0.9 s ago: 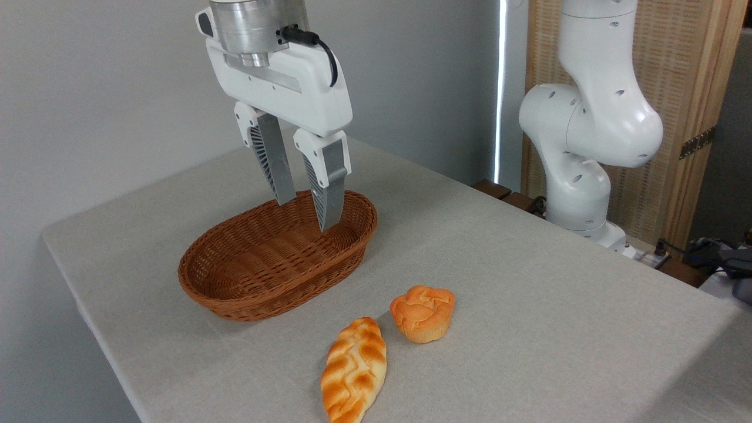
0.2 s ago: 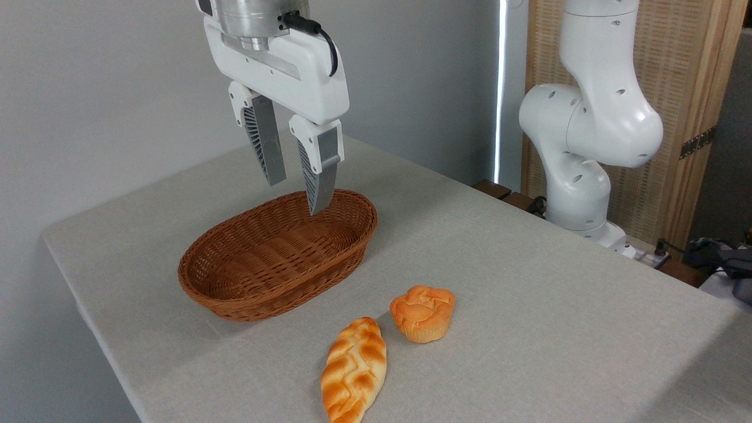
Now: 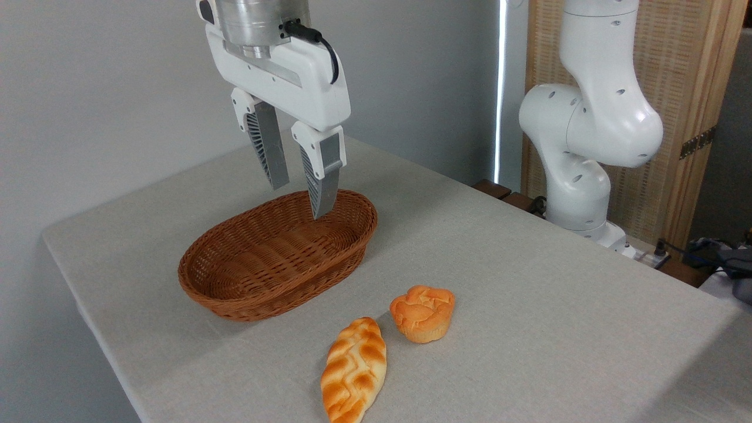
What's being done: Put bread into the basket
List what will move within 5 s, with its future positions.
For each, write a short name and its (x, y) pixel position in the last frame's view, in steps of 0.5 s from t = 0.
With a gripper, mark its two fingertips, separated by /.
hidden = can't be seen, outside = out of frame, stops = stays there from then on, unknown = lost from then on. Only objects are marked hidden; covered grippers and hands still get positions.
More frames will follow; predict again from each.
round orange bread roll: (423, 314) (423, 314) (423, 314) (423, 314) (423, 314) (423, 314) (422, 314) (400, 290) (347, 231) (303, 236) (261, 257)
white gripper with gray fingers: (278, 188)/(317, 219) (356, 194)/(398, 224) (395, 244)/(437, 275) (408, 270)/(448, 304) (406, 284)/(445, 318) (407, 291)/(440, 322) (409, 297)/(434, 323) (388, 277)/(411, 299) (334, 216)/(359, 239) (290, 221)/(317, 243) (248, 243)/(277, 263)

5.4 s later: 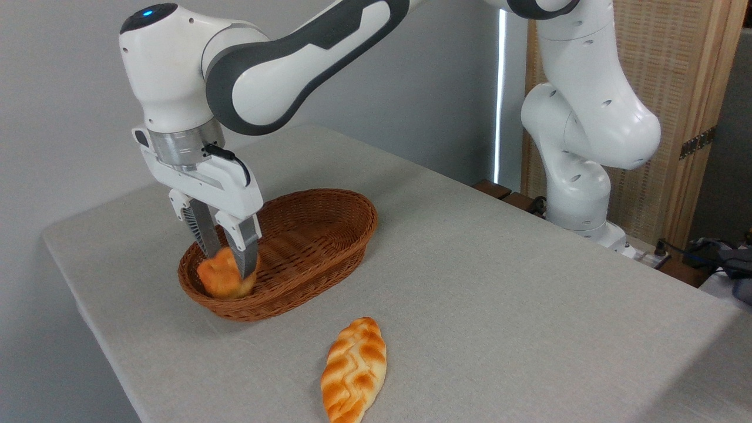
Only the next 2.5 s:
white gripper with gray fingers: (215, 260)/(246, 278) (230, 230)/(262, 254) (246, 201)/(278, 229) (274, 188)/(313, 220) (285, 188)/(325, 219) (297, 192)/(339, 222)

